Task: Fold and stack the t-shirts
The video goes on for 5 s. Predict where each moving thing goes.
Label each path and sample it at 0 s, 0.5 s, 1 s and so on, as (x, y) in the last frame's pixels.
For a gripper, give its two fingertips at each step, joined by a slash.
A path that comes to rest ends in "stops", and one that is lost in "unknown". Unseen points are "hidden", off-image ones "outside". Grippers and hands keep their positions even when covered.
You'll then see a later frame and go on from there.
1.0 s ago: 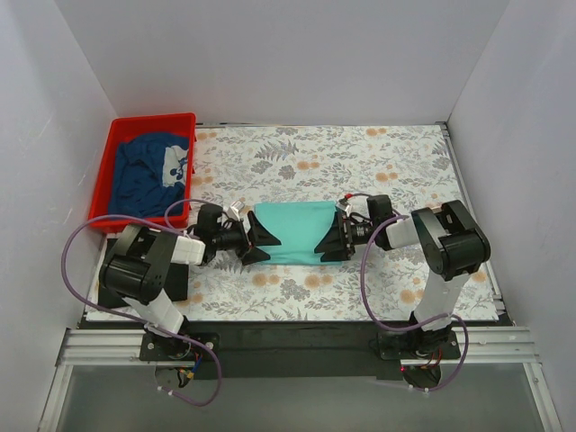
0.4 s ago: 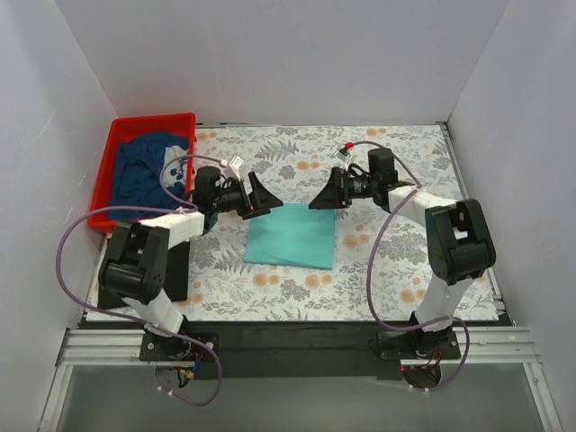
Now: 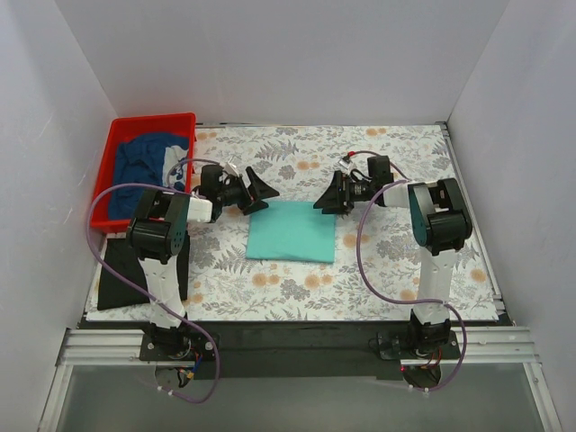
folded teal t-shirt: (292, 232) (296, 227) (297, 226) (297, 226) (297, 226) (296, 226) (292, 229) (287, 234) (263, 247) (237, 254) (207, 252)
robot's left gripper: (267, 205)/(278, 193) (247, 176)/(265, 172) (206, 176)/(229, 171) (196, 210)/(212, 196) (196, 212)/(213, 197) (218, 218)/(232, 201) (245, 238)/(260, 218) (260, 236)/(264, 231) (238, 243)/(239, 242) (216, 242)/(219, 242) (192, 236)/(194, 236)
robot's right gripper: (314, 206)/(323, 211) (321, 194)/(331, 195) (276, 231)/(287, 206) (263, 264)/(266, 244) (262, 252)/(262, 252) (260, 237)/(260, 237) (257, 235)/(257, 235) (251, 243)/(251, 243) (253, 253)/(262, 225) (275, 237)/(288, 211) (283, 242)/(296, 215)

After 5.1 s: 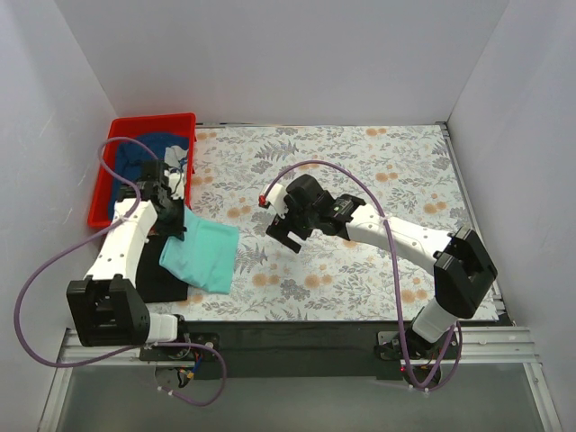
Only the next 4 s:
folded teal t-shirt: (200, 251) (177, 249) (168, 249) (159, 253) (154, 258) (148, 262) (143, 265) stops
robot's left gripper: (182, 238)/(184, 238) (163, 236)/(166, 236) (156, 238)/(159, 238) (138, 241)/(140, 241) (127, 248)/(129, 248) (121, 258)/(123, 258) (87, 246)/(119, 245) (146, 167)/(178, 175) (241, 188)/(266, 193)
robot's right gripper: (284, 242)/(297, 215) (285, 242)/(297, 215) (285, 242)/(297, 215) (285, 243)/(298, 216) (285, 243)/(298, 216) (286, 247)/(299, 220) (287, 248)/(298, 221) (308, 219)/(326, 197) (361, 222)/(386, 211)

